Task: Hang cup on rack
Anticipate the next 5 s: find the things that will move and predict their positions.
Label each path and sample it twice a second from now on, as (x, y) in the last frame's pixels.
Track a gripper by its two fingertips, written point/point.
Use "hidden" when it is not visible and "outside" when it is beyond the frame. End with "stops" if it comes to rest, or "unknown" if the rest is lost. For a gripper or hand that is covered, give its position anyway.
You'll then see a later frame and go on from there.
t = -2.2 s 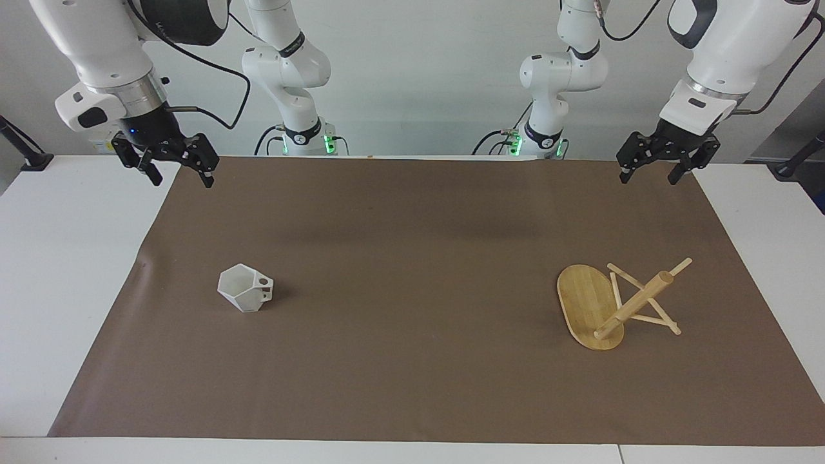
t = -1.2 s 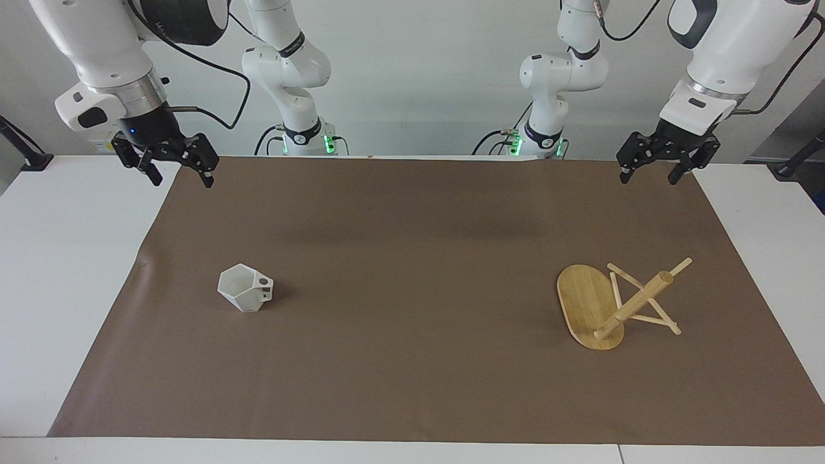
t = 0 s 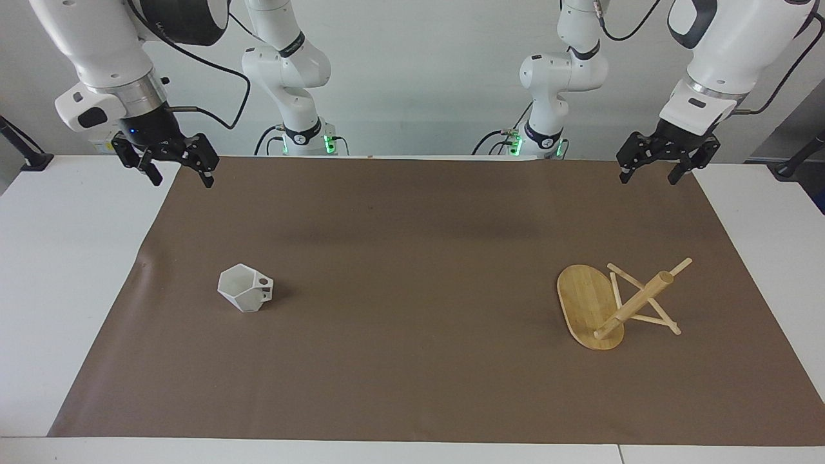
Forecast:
robot's right gripper: (160, 182)/(208, 184) (160, 182)/(208, 184) (160, 182)/(208, 184) (160, 184)/(208, 186) (159, 196)/(206, 197) (154, 216)/(198, 219) (158, 237)/(200, 240) (163, 254)/(204, 256) (173, 266)/(214, 268) (204, 287)/(242, 288) (197, 287)/(235, 288)

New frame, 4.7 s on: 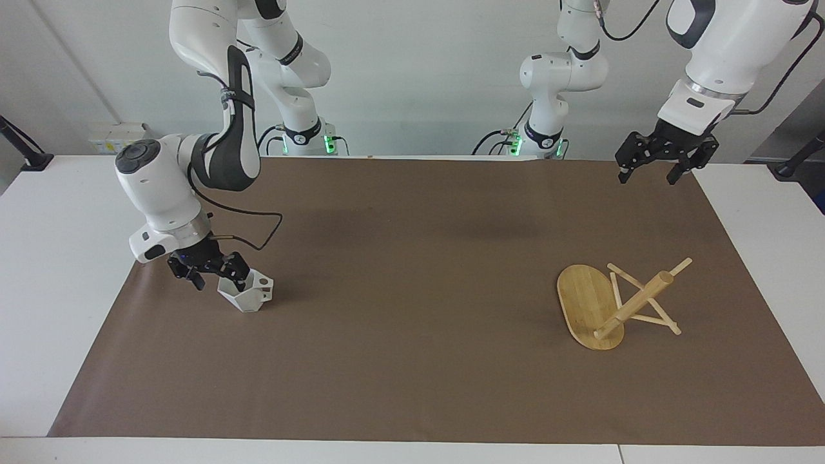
white hexagonal cup: (245, 287) (245, 287) (245, 287) (245, 287) (245, 287) (245, 287) (245, 287) (246, 286) (246, 286) (249, 280) (273, 270)
robot's left gripper: (624, 180)/(669, 180) (612, 179)/(657, 180) (603, 186)/(643, 182) (596, 193)/(626, 181) (590, 197)/(607, 179) (579, 198)/(589, 175) (582, 200)/(584, 174) (576, 200)/(567, 171) (571, 198)/(552, 166) (557, 204)/(537, 170) (554, 208)/(532, 173)
robot's right gripper: (204, 288)/(241, 289) (192, 287)/(231, 287) (199, 284)/(237, 283) (201, 282)/(239, 281) (206, 280)/(241, 280) (208, 280)/(240, 280) (218, 282)/(234, 282) (224, 283)/(229, 283) (225, 282)/(228, 282) (229, 278)/(232, 278) (249, 270)/(252, 269)

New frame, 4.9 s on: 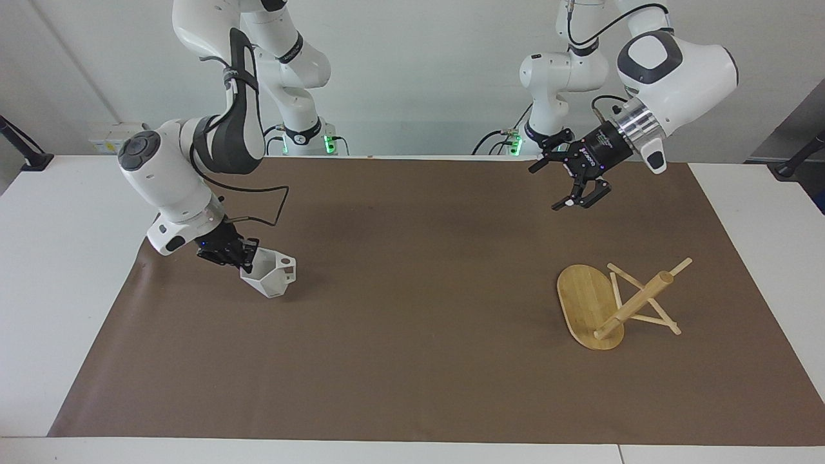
white hexagonal cup: (268, 272) (322, 254) (386, 228) (426, 201) (457, 159) (467, 149) (475, 146) (479, 149) stops
robot's left gripper: (554, 208)/(532, 173) (525, 201)/(509, 168) (509, 200)/(495, 166) (505, 216)/(492, 182) (494, 216)/(484, 183) (494, 199)/(489, 164) (496, 198)/(490, 161) (501, 192)/(498, 157) (509, 189)/(506, 153) (513, 190)/(506, 152) (493, 186)/(486, 149)
robot's right gripper: (245, 271)/(248, 271) (300, 254)/(303, 253) (363, 230)/(366, 230) (405, 207)/(408, 206) (432, 165)/(435, 163) (442, 156)/(445, 154) (447, 155)/(450, 153) (456, 156)/(458, 154) stops

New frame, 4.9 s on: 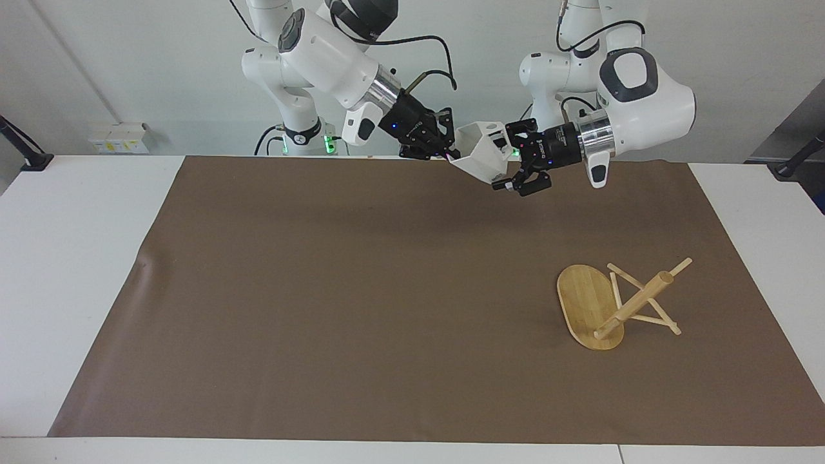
white hexagonal cup: (481, 151) (482, 150) (483, 149) (481, 150) (484, 157) (507, 180) (537, 216) (557, 245) (568, 260) (580, 270) (589, 276)
robot's left gripper: (494, 186)/(488, 149) (490, 183)/(485, 152) (491, 181)/(486, 152) (492, 180)/(486, 151) (494, 185)/(490, 157) (519, 202)/(511, 175) (559, 232)/(540, 206) (579, 252)/(555, 229) (589, 263)/(562, 243) (599, 269)/(571, 252) (605, 273)/(576, 256)
robot's right gripper: (455, 160)/(458, 158) (455, 160)/(458, 158) (455, 159)/(460, 157) (441, 165)/(469, 147) (436, 165)/(470, 143) (416, 179)/(453, 160) (363, 205)/(403, 192) (304, 222)/(346, 217) (235, 229)/(278, 227) (189, 226)/(232, 228) (184, 218)/(225, 222)

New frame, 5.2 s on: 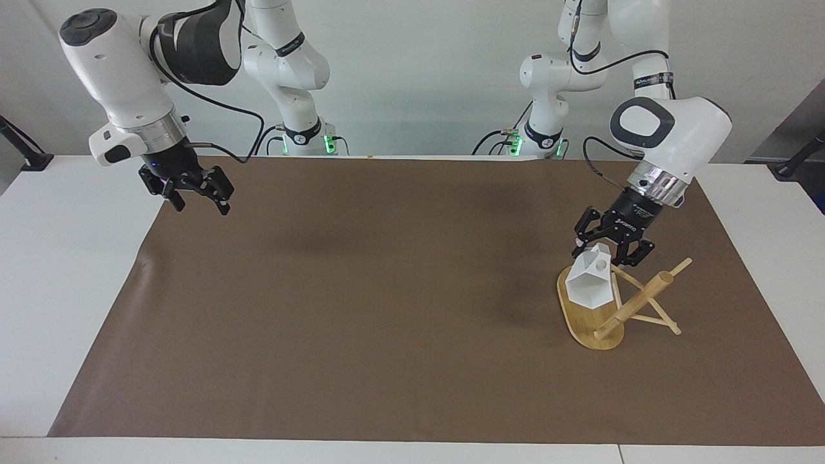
white hexagonal cup: (590, 277) (598, 280) (608, 283) (614, 287) (617, 289) (615, 300) stops
robot's left gripper: (606, 274)/(577, 258) (612, 277)/(584, 261) (620, 279)/(592, 265) (623, 282)/(595, 269) (625, 283)/(596, 271) (630, 282)/(594, 267) (623, 278)/(587, 259) (633, 264)/(593, 242) (657, 247)/(620, 218) (662, 234)/(653, 206) (651, 217)/(676, 199)
robot's right gripper: (183, 209)/(225, 212) (181, 190)/(223, 193) (177, 179)/(220, 182) (165, 175)/(210, 179) stops

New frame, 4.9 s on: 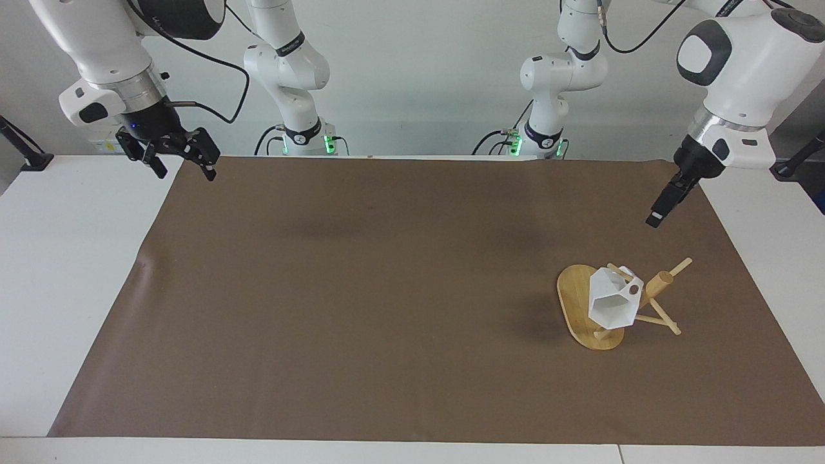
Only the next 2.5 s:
robot's left gripper: (653, 222)/(672, 203) (647, 193)/(685, 184) (642, 179)/(685, 175) (631, 169)/(676, 168) stops

